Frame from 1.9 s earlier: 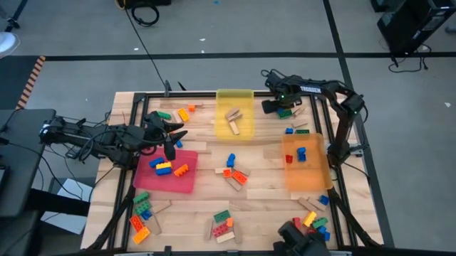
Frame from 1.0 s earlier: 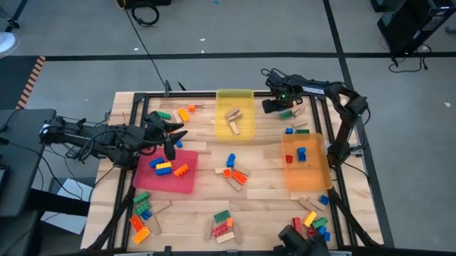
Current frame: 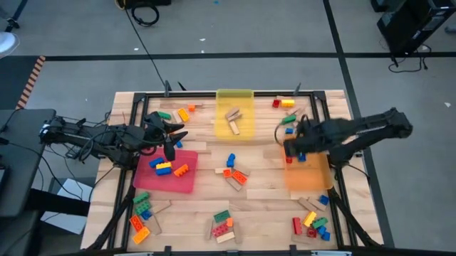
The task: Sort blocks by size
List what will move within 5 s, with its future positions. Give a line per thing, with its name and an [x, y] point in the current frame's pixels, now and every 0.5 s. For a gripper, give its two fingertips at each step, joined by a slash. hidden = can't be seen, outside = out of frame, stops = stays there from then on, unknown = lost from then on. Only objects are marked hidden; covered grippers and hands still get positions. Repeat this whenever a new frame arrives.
robot's left gripper: [185, 126]/[188, 132] [186, 129]/[189, 135] [199, 149]/[200, 157] [215, 174]/[218, 181] [206, 199]/[212, 203] [200, 223]/[207, 226] [203, 231]/[211, 235] [201, 232]/[212, 237] [200, 233]/[210, 237] [200, 232]/[205, 234] [206, 206]/[211, 210]
robot's right gripper: [298, 148]/[305, 147] [298, 173]/[305, 172] [296, 176]/[304, 175] [296, 181]/[305, 176] [296, 183]/[304, 178] [295, 183]/[302, 177] [293, 184]/[301, 178] [293, 184]/[300, 179] [292, 184]/[299, 178] [292, 183]/[299, 178] [288, 183]/[295, 177]

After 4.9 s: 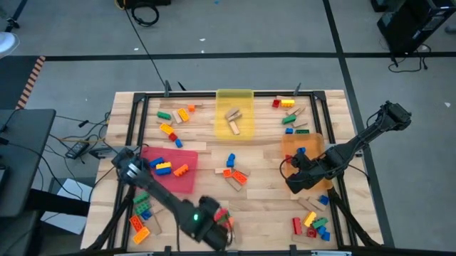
wooden block: hidden [256, 148] [239, 103] [237, 105] [237, 109] [237, 112] [237, 112] hidden hidden [232, 115] [232, 115]
robot's left gripper: [203, 217]/[208, 221] [224, 148]/[228, 152] [229, 109]/[232, 113] [229, 110]/[231, 114] [230, 114]/[232, 118] [229, 115]/[231, 119] [227, 110]/[231, 117] [233, 113]/[238, 120] [242, 151]/[249, 160] [230, 196]/[238, 206] [222, 209]/[225, 221]
robot's right gripper: [289, 183]/[296, 177] [288, 183]/[295, 178] [287, 182]/[295, 179] [283, 165]/[290, 162] [280, 161]/[285, 155] [280, 161]/[285, 155] [280, 162]/[285, 155] [280, 162]/[285, 155] [284, 173]/[286, 164] stops

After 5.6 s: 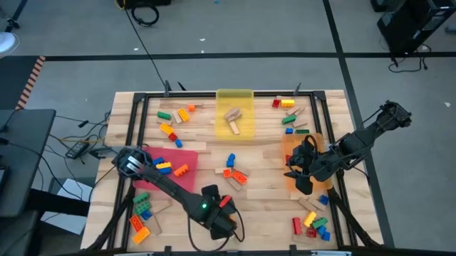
robot's left gripper: [221, 203]/[223, 214] [223, 192]/[229, 202] [200, 209]/[211, 213] [163, 229]/[175, 229] [155, 225]/[165, 226] [153, 224]/[162, 225] [151, 226]/[160, 227] [151, 226]/[160, 228] [158, 222]/[167, 224] [161, 223]/[170, 224] [164, 222]/[172, 223]
robot's right gripper: [285, 175]/[287, 166] [285, 176]/[287, 166] [285, 176]/[287, 166] [285, 175]/[286, 166] [286, 177]/[287, 167] [288, 181]/[289, 171] [286, 182]/[287, 173] [287, 184]/[288, 174] [286, 183]/[287, 173] stops

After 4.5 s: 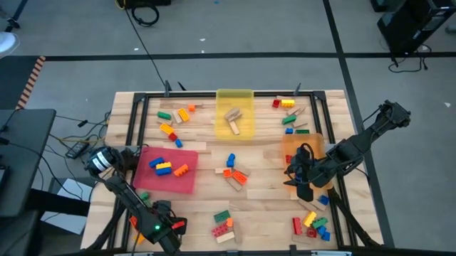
robot's left gripper: [161, 223]/[170, 224] [164, 222]/[172, 223] [180, 221]/[185, 222] [212, 172]/[217, 175] [235, 108]/[239, 111] [228, 102]/[231, 105] [226, 103]/[231, 108] [231, 82]/[237, 89] [234, 79]/[239, 86] [226, 79]/[231, 86] [205, 90]/[210, 97]
robot's right gripper: [285, 184]/[285, 174] [284, 185]/[284, 175] [283, 186]/[283, 176] [279, 188]/[278, 178] [280, 169]/[281, 160] [277, 141]/[282, 134] [276, 132]/[282, 126] [276, 133]/[282, 127] [269, 119]/[276, 113] [268, 98]/[279, 92] [275, 87]/[286, 79]

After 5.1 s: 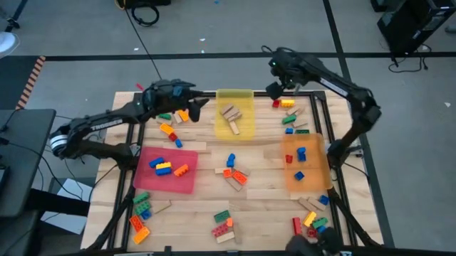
long yellow block: [288, 103] [288, 103] [288, 103] [288, 103] [288, 102] [282, 103] [266, 105] [250, 107] [231, 122] [226, 127] [226, 128]
robot's left gripper: [203, 92]/[209, 99] [203, 95]/[208, 102] [204, 99]/[209, 106] [204, 100]/[209, 107] [204, 100]/[209, 107] [204, 100]/[209, 106] [211, 107]/[216, 115] [214, 114]/[218, 123] [223, 121]/[226, 131] [228, 123]/[229, 134] [232, 125]/[233, 134]
robot's right gripper: [278, 91]/[288, 84] [281, 102]/[287, 93] [286, 108]/[288, 100] [287, 107]/[289, 101] [285, 108]/[286, 105] [288, 97]/[290, 94] [278, 91]/[281, 88] [249, 113]/[250, 109] [229, 129]/[229, 124] [227, 132]/[227, 126] [227, 134]/[227, 128]

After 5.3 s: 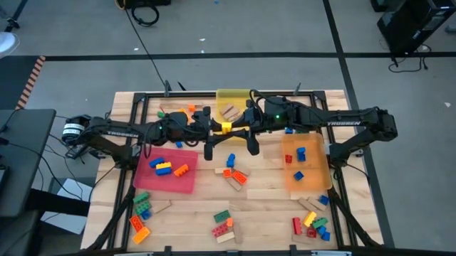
long yellow block: [227, 128] [226, 124] [201, 124] hidden hidden hidden hidden hidden hidden hidden [181, 163]
robot's left gripper: [232, 127]/[233, 133] [231, 124]/[232, 129] [203, 128]/[205, 132] [171, 156]/[174, 159] [174, 162]/[177, 166] [174, 163]/[176, 167] [173, 164]/[177, 170] [174, 168]/[179, 173] [192, 167]/[195, 173] [196, 163]/[199, 171] [190, 160]/[191, 168]
robot's right gripper: [228, 134]/[227, 129] [228, 129]/[229, 121] [245, 127]/[247, 118] [246, 129]/[249, 121] [246, 129]/[249, 121] [246, 129]/[249, 121] [246, 129]/[249, 121] [243, 139]/[245, 130] [237, 168]/[235, 153] [225, 177]/[222, 163] [227, 182]/[224, 169]

